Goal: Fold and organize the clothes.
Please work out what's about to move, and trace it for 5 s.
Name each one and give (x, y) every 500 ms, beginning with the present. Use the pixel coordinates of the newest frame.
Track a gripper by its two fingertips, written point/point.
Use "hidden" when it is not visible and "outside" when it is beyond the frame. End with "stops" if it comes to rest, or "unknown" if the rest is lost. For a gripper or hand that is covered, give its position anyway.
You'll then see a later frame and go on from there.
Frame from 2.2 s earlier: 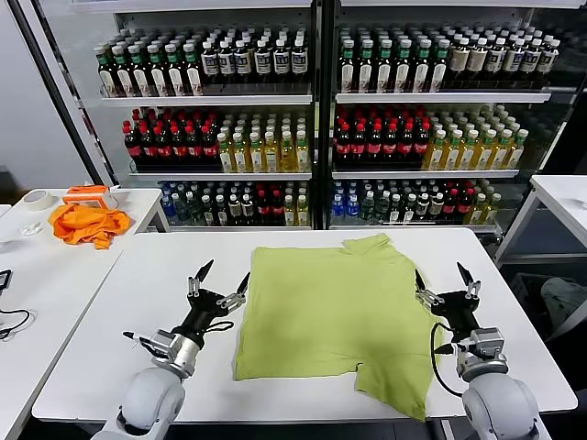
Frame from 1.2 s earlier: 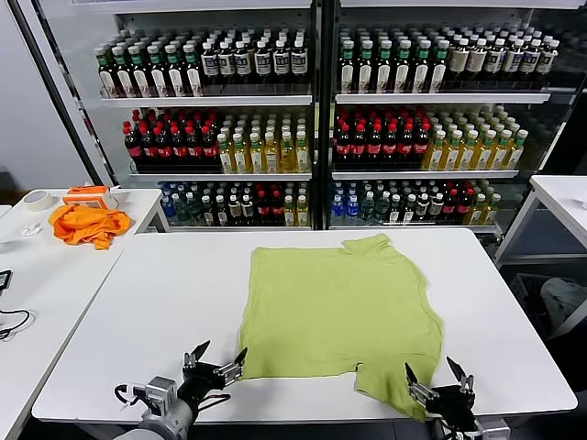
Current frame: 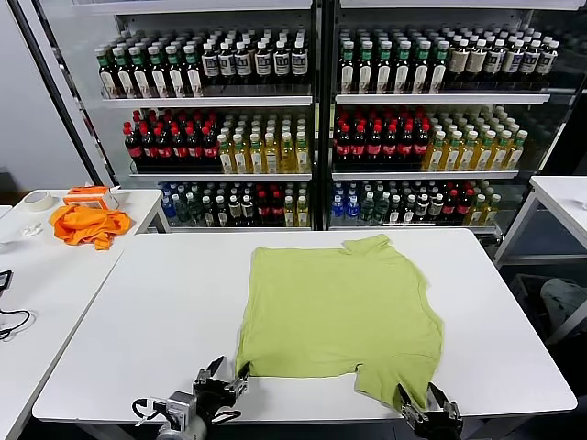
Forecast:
light green T-shirt: (341, 316) (341, 316) (340, 319) (338, 329) (338, 330) (338, 318) (338, 311) (337, 307) stops
robot's left gripper: (223, 364)/(247, 370) (240, 365)/(243, 366) (236, 352)/(238, 352) (229, 372)/(231, 373) (236, 360)/(238, 360) (243, 328)/(244, 328) (246, 315)/(248, 315) (246, 305)/(248, 306) (238, 299)/(244, 300) (218, 296)/(242, 300) (221, 317)/(250, 323)
robot's right gripper: (424, 388)/(404, 388) (411, 381)/(409, 381) (417, 379)/(414, 380) (417, 394)/(414, 394) (424, 365)/(421, 365) (423, 346)/(421, 346) (417, 335)/(414, 335) (410, 330)/(408, 330) (417, 325)/(404, 324) (448, 335)/(413, 334) (442, 350)/(411, 349)

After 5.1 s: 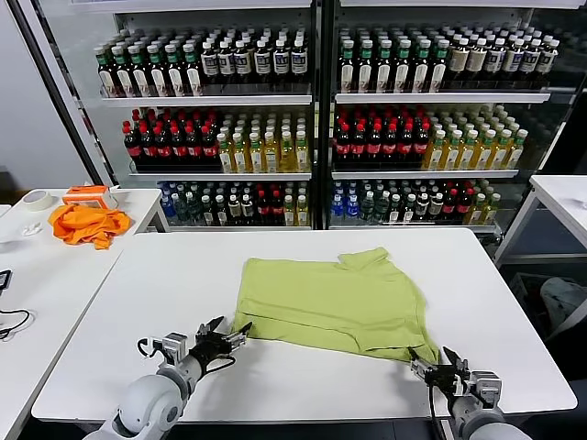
light green T-shirt: (336, 305) (337, 306) (331, 322) (321, 337) (319, 339) (318, 340) (317, 340) (317, 340) (317, 340) (317, 338) (314, 343)
robot's left gripper: (223, 319)/(249, 325) (237, 325)/(245, 327) (225, 342)/(227, 342) (209, 363)/(212, 364) (205, 324)/(229, 330) (206, 286)/(237, 292) (207, 285)/(235, 290) (211, 288)/(238, 293) (226, 292)/(237, 294) (230, 285)/(231, 285) (224, 293)/(225, 293)
robot's right gripper: (439, 351)/(412, 350) (428, 354)/(423, 353) (426, 373)/(423, 373) (429, 380)/(419, 381) (441, 330)/(407, 331) (411, 286)/(376, 285) (388, 270)/(357, 269) (380, 273)/(353, 271) (368, 273)/(358, 272) (365, 265)/(363, 265) (378, 286)/(375, 286)

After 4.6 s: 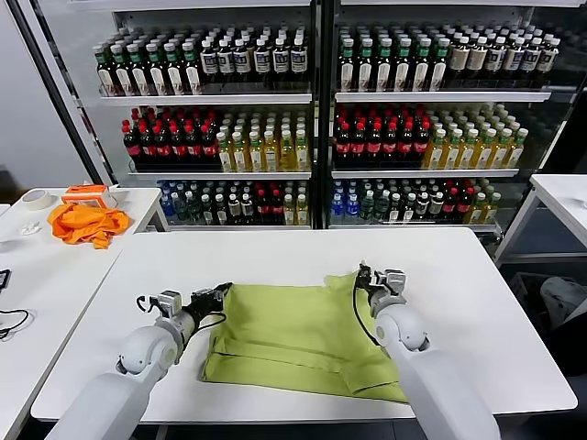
light green T-shirt: (316, 337) (314, 345) (313, 351) (313, 352) (313, 354) (314, 355) (314, 355) (314, 355) (298, 353) (259, 347) (204, 338)
robot's left gripper: (228, 284)/(229, 284) (223, 297)/(224, 297) (224, 305)/(226, 306) (228, 313)/(229, 314) (225, 320)/(226, 321) (220, 312)/(230, 316) (205, 325)/(236, 329) (219, 334)/(235, 335) (220, 332)/(222, 333) (150, 310)/(152, 310) (134, 292)/(137, 292)
robot's right gripper: (367, 267)/(365, 267) (380, 291)/(378, 291) (393, 311)/(391, 311) (394, 327)/(391, 327) (391, 336)/(388, 336) (410, 330)/(392, 331) (440, 329)/(400, 329) (446, 328)/(405, 328) (448, 327)/(406, 327) (448, 322)/(406, 323) (451, 321)/(410, 322)

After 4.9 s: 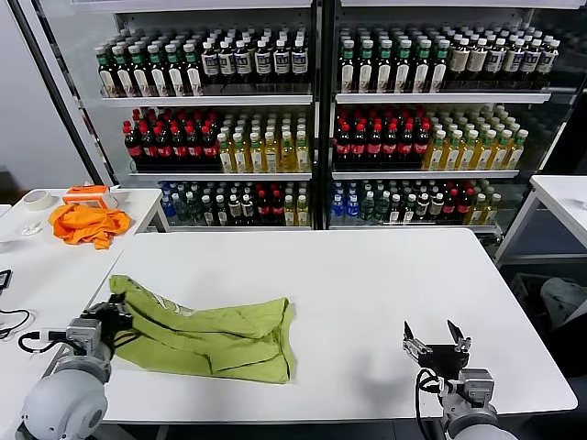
light green T-shirt: (200, 338) (218, 339) (237, 339) (239, 340) (238, 341) (238, 341) (238, 341) (238, 341) (240, 341) (190, 332) (151, 323)
robot's left gripper: (121, 292)/(123, 292) (188, 294)/(190, 295) (234, 299)/(236, 299) (260, 305)/(264, 305) (241, 293)/(266, 294) (185, 311)/(222, 313) (177, 326)/(212, 327) (179, 329)/(208, 329) (198, 333)/(206, 333) (177, 315)/(179, 315) (103, 283)/(106, 283)
robot's right gripper: (450, 322)/(409, 322) (450, 320)/(408, 321) (456, 320)/(414, 319) (454, 315)/(413, 315) (445, 302)/(403, 304) (443, 298)/(401, 299) (448, 308)/(404, 309) (446, 306)/(403, 308) (447, 303)/(404, 304) (449, 302)/(406, 303) (445, 299)/(403, 300)

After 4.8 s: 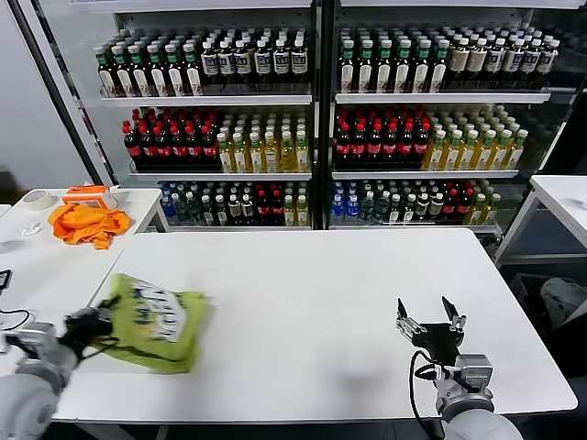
light green T-shirt: (151, 324) (152, 320) (152, 315) (152, 318) (152, 325) (186, 325) (236, 322) (252, 326) (252, 326) (257, 325) (268, 322)
robot's left gripper: (117, 298)/(120, 298) (166, 297)/(169, 297) (175, 290)/(178, 291) (69, 263)/(73, 265) (148, 300)/(151, 301) (220, 299)/(222, 300) (267, 291)/(274, 291) (227, 272)/(256, 275) (171, 272)/(210, 278) (161, 275)/(201, 280) (159, 275)/(199, 279)
robot's right gripper: (443, 299)/(401, 300) (454, 302)/(411, 302) (451, 302)/(408, 303) (445, 299)/(403, 301) (442, 303)/(400, 305) (442, 298)/(401, 301) (448, 297)/(406, 300) (418, 300)/(379, 302) (340, 317)/(305, 321) (324, 326)/(291, 329) (302, 332)/(289, 332)

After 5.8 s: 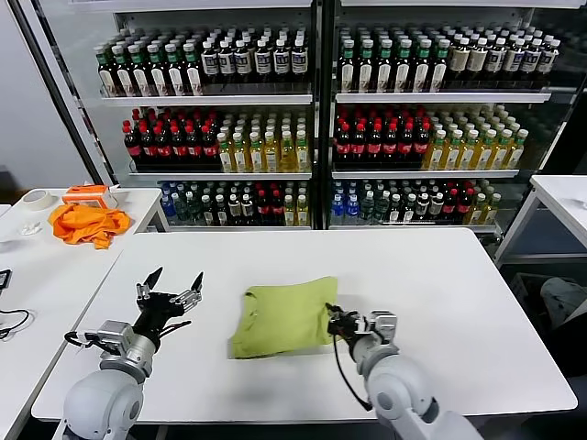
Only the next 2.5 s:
light green T-shirt: (286, 318) (296, 318) (306, 318) (315, 318) stops
robot's left gripper: (160, 270)/(198, 274) (171, 264)/(208, 268) (174, 256)/(210, 263) (177, 253)/(214, 260) (177, 252)/(213, 260) (178, 248)/(215, 257)
robot's right gripper: (328, 306)/(326, 306) (356, 299)/(349, 300) (395, 280)/(368, 286) (427, 263)/(391, 271) (439, 255)/(402, 263) (447, 249)/(409, 258)

